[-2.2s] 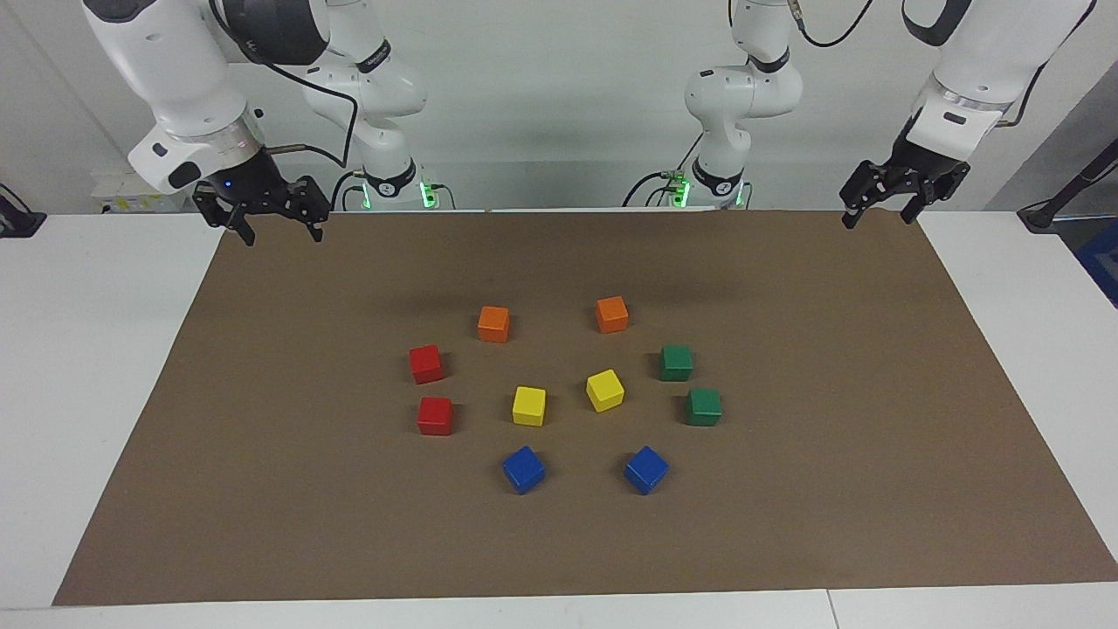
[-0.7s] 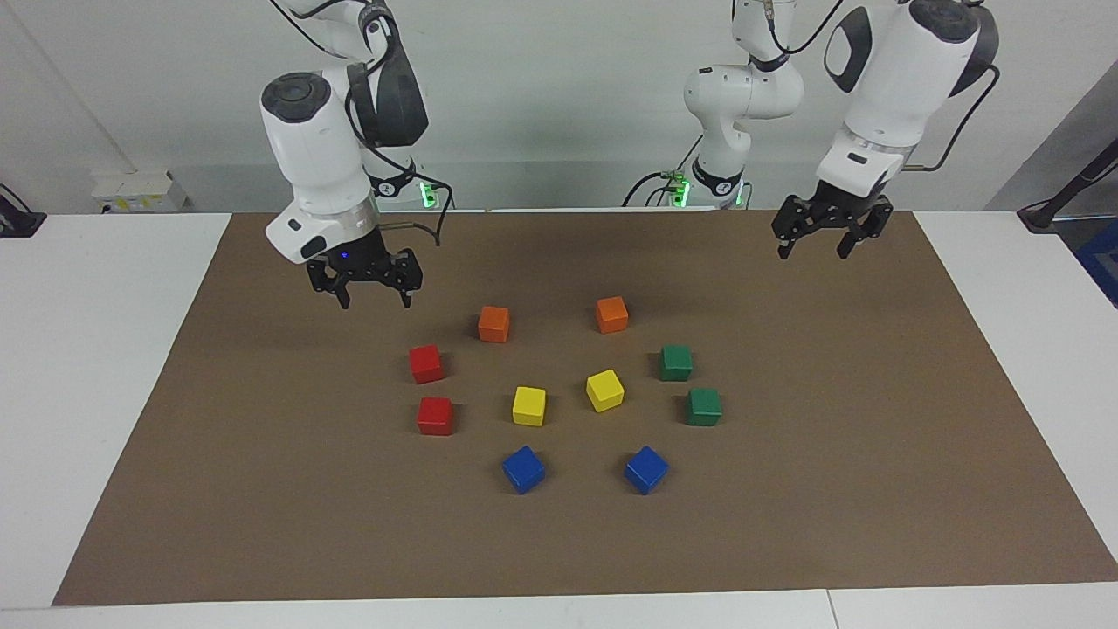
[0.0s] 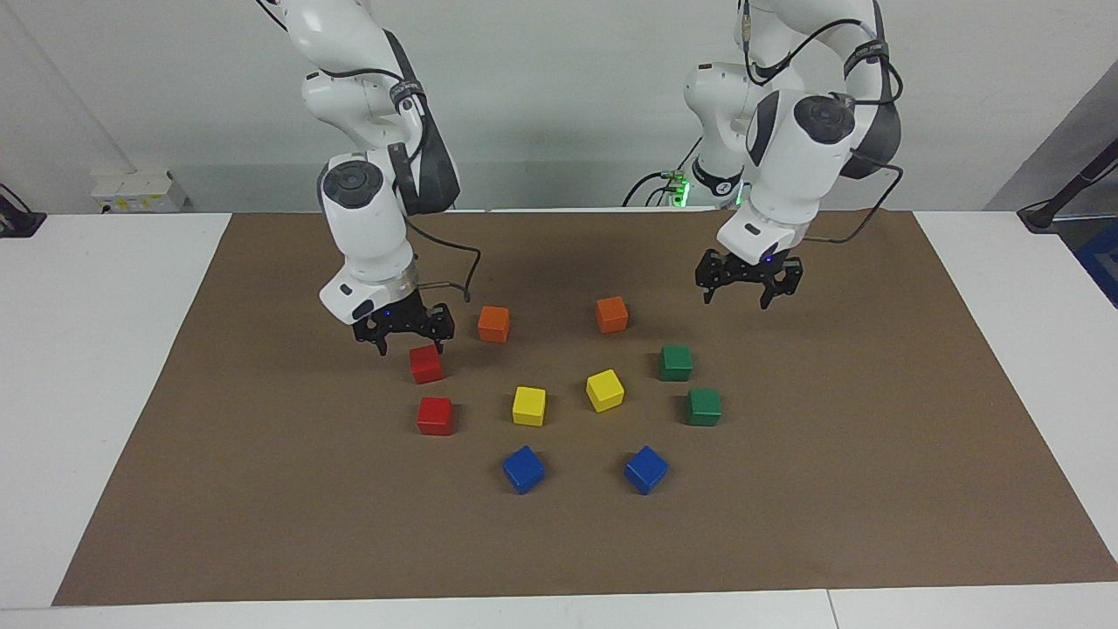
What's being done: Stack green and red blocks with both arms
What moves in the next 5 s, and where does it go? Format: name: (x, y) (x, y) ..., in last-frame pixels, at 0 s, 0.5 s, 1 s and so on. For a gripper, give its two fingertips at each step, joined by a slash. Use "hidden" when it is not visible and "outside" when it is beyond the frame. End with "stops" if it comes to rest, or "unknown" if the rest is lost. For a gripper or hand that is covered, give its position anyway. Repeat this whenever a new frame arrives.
red block: (426, 363) (426, 363) (427, 363) (418, 363) (352, 368) (296, 380) (300, 386) (300, 390) (304, 393) stops
green block: (676, 362) (676, 362) (676, 362) (676, 362) (674, 362) (676, 363) (757, 346) (860, 322) (880, 322) (874, 328) (870, 334)
robot's left gripper: (712, 298)/(764, 303) (678, 330)/(727, 337) (659, 338)/(706, 344) (647, 351)/(693, 357) (646, 359)/(688, 364) (655, 363)/(681, 366) (740, 339)/(768, 340) (857, 318)/(882, 317) (859, 326)/(884, 324) (855, 334)/(878, 332) (850, 341)/(873, 339)
robot's right gripper: (385, 352)/(437, 351) (391, 360)/(441, 359) (405, 363)/(453, 361) (416, 369)/(444, 368) (310, 373)/(342, 369) (283, 384)/(314, 382) (284, 389)/(314, 387) (284, 391)/(314, 390) (286, 396)/(317, 394) (272, 392)/(324, 389) (274, 335)/(335, 333)

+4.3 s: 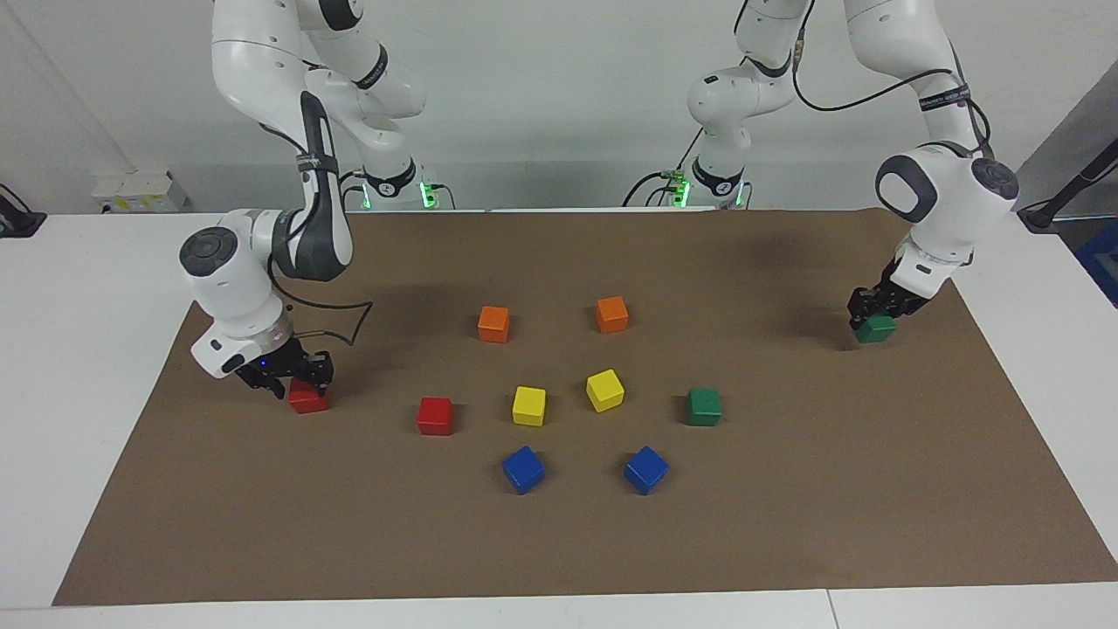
red block: (435, 416) (435, 416) (435, 416) (435, 416) (435, 416) (435, 416) (434, 416) (400, 398) (317, 378) (286, 375) (292, 375)
green block: (704, 407) (704, 407) (704, 407) (704, 407) (704, 407) (704, 407) (704, 407) (702, 408) (707, 407) (819, 356) (895, 327)
robot's left gripper: (856, 330)/(880, 328) (851, 340)/(874, 338) (851, 341)/(877, 340) (867, 332)/(913, 333) (778, 351)/(831, 355) (698, 383)/(749, 391) (688, 401)/(738, 410) (676, 404)/(724, 412) (691, 405)/(719, 410) (804, 353)/(835, 355) (885, 321)/(915, 326)
robot's right gripper: (275, 394)/(325, 391) (256, 357)/(314, 353) (346, 353)/(406, 354) (384, 397)/(440, 398) (396, 414)/(449, 418) (407, 425)/(457, 430) (412, 427)/(457, 432) (405, 415)/(435, 416) (280, 389)/(313, 386) (269, 389)/(300, 387) (280, 390)/(310, 387)

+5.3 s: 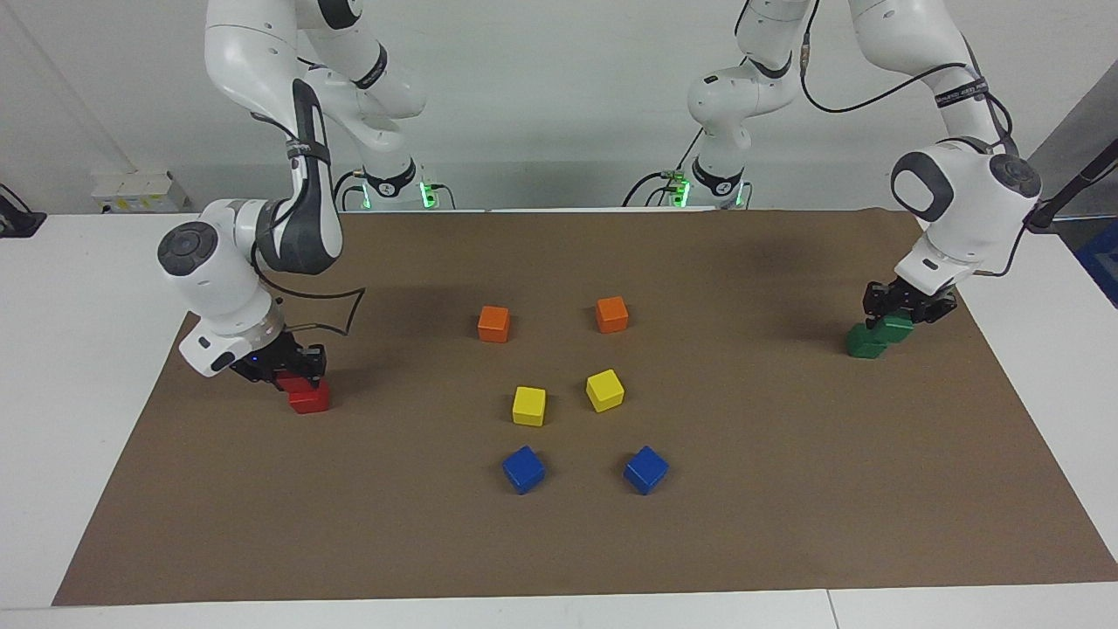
robot's left gripper: (874, 326)/(902, 330) (863, 327)/(890, 330) (864, 328)/(892, 331) (859, 325)/(904, 331) (875, 319)/(926, 325) (913, 303)/(967, 302) (894, 266)/(944, 257) (886, 240)/(937, 232) (880, 213)/(932, 206) (862, 213)/(915, 206) (867, 207)/(922, 201)
robot's right gripper: (283, 387)/(314, 385) (283, 390)/(314, 388) (284, 389)/(314, 386) (284, 389)/(314, 387) (283, 389)/(314, 387) (271, 387)/(323, 383) (264, 368)/(318, 364) (258, 298)/(316, 292) (248, 246)/(308, 240) (238, 263)/(301, 257) (238, 263)/(301, 257)

